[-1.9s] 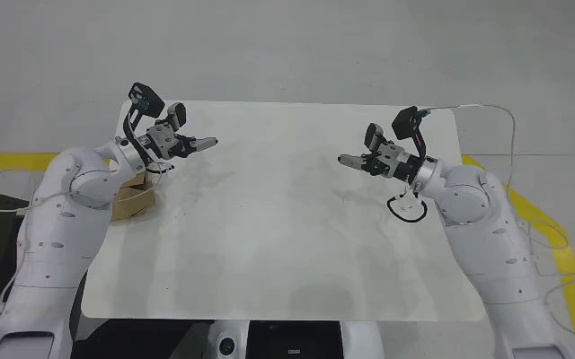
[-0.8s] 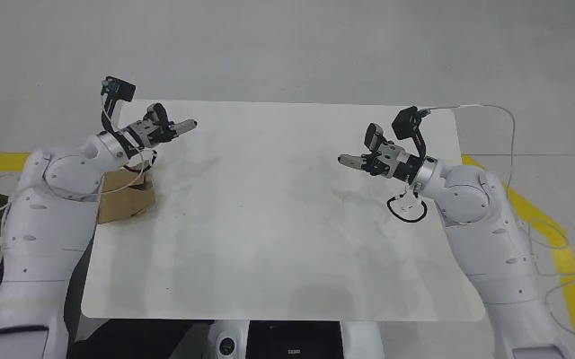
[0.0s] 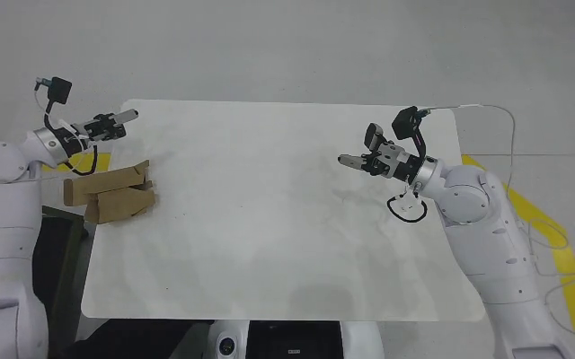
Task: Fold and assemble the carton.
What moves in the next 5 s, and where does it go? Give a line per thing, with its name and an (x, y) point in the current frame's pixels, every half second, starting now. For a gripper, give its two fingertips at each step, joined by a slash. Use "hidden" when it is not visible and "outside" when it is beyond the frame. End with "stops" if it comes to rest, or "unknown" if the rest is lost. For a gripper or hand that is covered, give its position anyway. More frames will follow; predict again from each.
brown cardboard carton: (114, 192) (114, 192) (114, 192) (114, 192) (114, 192) (118, 185) (137, 160) (166, 135) (209, 144) (253, 160) (272, 190)
robot's left gripper: (122, 124)/(136, 112) (91, 132)/(101, 116) (60, 158)/(79, 135) (57, 187)/(78, 160) (67, 199)/(81, 170) (79, 178)/(81, 173) (92, 139)/(92, 139) (118, 107)/(118, 107) (180, 92)/(180, 92) (228, 116)/(228, 116) (252, 151)/(252, 151)

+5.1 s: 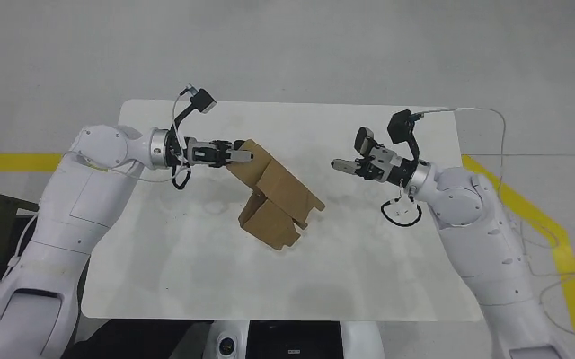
brown cardboard carton: (274, 197) (278, 215) (276, 218) (274, 220) (271, 222) (273, 188) (267, 156) (273, 141) (274, 142) (276, 160) (279, 188)
robot's left gripper: (254, 157)/(254, 157) (261, 174)/(261, 174) (261, 179)/(261, 179) (261, 182)/(261, 182) (259, 174)/(259, 180) (231, 140)/(229, 159) (236, 146)/(237, 168) (241, 156)/(241, 175) (249, 164)/(250, 165) (246, 173)/(246, 173) (250, 202)/(250, 202)
robot's right gripper: (332, 166)/(352, 135) (304, 198)/(307, 165) (282, 219)/(278, 184) (271, 215)/(269, 203) (267, 210)/(267, 210) (275, 175)/(275, 175) (274, 142)/(274, 142) (282, 127)/(282, 127) (283, 128)/(283, 128) (290, 154)/(290, 139) (317, 178)/(308, 170)

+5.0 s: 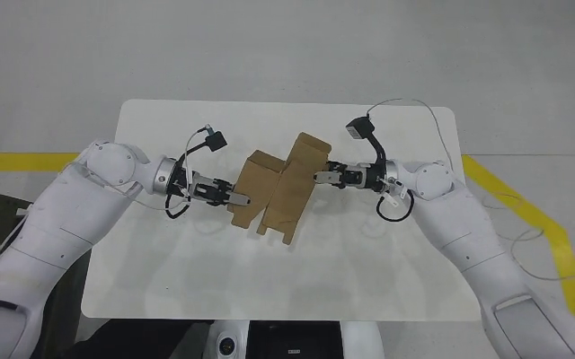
brown cardboard carton: (279, 188) (281, 198) (282, 195) (287, 170) (283, 152) (283, 149) (279, 151) (273, 155) (272, 155) (264, 157) (262, 170)
robot's left gripper: (250, 202)/(250, 202) (252, 212)/(252, 212) (251, 210)/(251, 210) (236, 168)/(232, 173) (238, 165)/(230, 165) (239, 168)/(228, 167) (235, 161)/(220, 155) (237, 160)/(232, 155) (237, 157)/(237, 157) (236, 158)/(236, 158) (245, 173)/(245, 173)
robot's right gripper: (317, 178)/(308, 170) (306, 180)/(304, 177) (300, 182)/(300, 182) (309, 153)/(309, 153) (303, 139)/(303, 139) (306, 139)/(306, 139) (295, 145)/(295, 145) (293, 145)/(293, 145) (291, 145)/(292, 145) (307, 147)/(311, 143) (332, 162)/(326, 150)

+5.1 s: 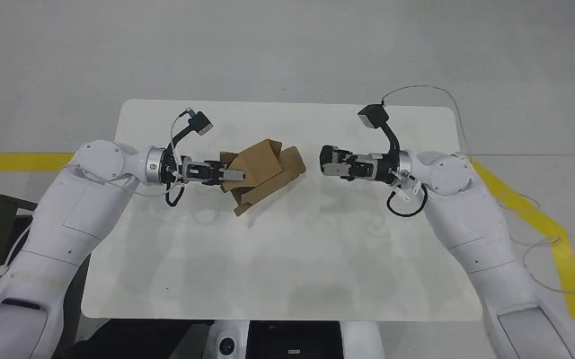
brown cardboard carton: (262, 173) (265, 183) (261, 190) (257, 189) (256, 186) (260, 188) (262, 190) (268, 188) (274, 187) (280, 185) (281, 184)
robot's left gripper: (246, 177)/(246, 177) (251, 189)/(251, 189) (252, 193)/(252, 193) (251, 192)/(251, 192) (251, 193)/(251, 193) (251, 194)/(251, 194) (251, 195)/(251, 195) (251, 196)/(251, 196) (251, 198)/(251, 198) (246, 189)/(245, 194) (243, 186)/(232, 186)
robot's right gripper: (325, 171)/(316, 158) (288, 180)/(284, 170) (279, 183)/(278, 175) (283, 181)/(286, 171) (275, 185)/(277, 177) (277, 183)/(279, 175) (269, 188)/(270, 183) (268, 184)/(269, 182) (263, 189)/(263, 187) (264, 184)/(264, 184) (271, 178)/(271, 178)

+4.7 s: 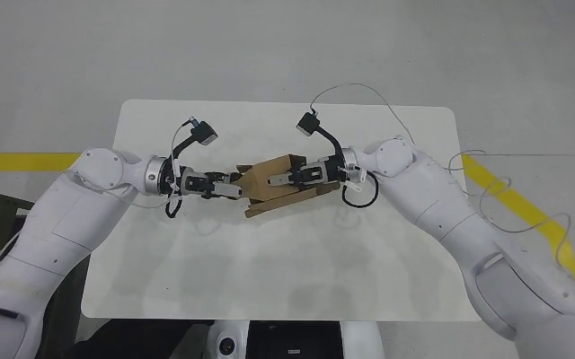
brown cardboard carton: (282, 185) (280, 184) (277, 182) (270, 180) (268, 182) (273, 175) (279, 174) (280, 174) (279, 178) (277, 175) (273, 165)
robot's left gripper: (244, 188)/(239, 192) (243, 184)/(226, 179) (245, 181)/(219, 172) (250, 187)/(227, 181) (252, 188)/(236, 188) (240, 175)/(226, 171) (231, 165)/(220, 158) (231, 165)/(220, 157) (235, 170)/(220, 162) (246, 183)/(229, 173) (250, 190)/(233, 181)
robot's right gripper: (268, 182)/(268, 182) (272, 178)/(272, 178) (263, 180)/(263, 180) (255, 178)/(255, 178) (252, 181)/(252, 181) (261, 173)/(261, 172) (269, 172)/(269, 172) (269, 172)/(269, 172) (273, 174)/(273, 174) (264, 173)/(265, 173) (262, 159)/(262, 159)

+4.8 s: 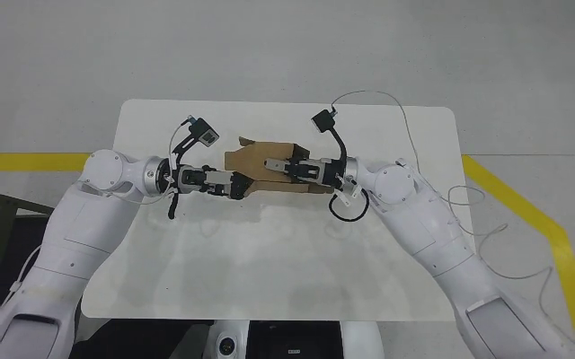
brown cardboard carton: (275, 166) (270, 164) (265, 162) (263, 161) (271, 164) (287, 168) (288, 170) (280, 172) (269, 176) (260, 179) (257, 179)
robot's left gripper: (248, 187)/(231, 178) (252, 193)/(235, 184) (255, 199)/(239, 191) (253, 196)/(237, 187) (250, 194)/(234, 185) (237, 181)/(219, 169) (227, 178)/(228, 172) (231, 186)/(239, 182) (235, 186)/(239, 181) stops
robot's right gripper: (264, 163)/(264, 162) (260, 156)/(260, 156) (257, 153)/(257, 153) (249, 163)/(249, 163) (258, 161)/(258, 161) (282, 161)/(282, 161) (283, 163)/(283, 163) (274, 166)/(274, 166) (261, 173)/(261, 173) (252, 180)/(251, 180) (249, 181)/(249, 181)

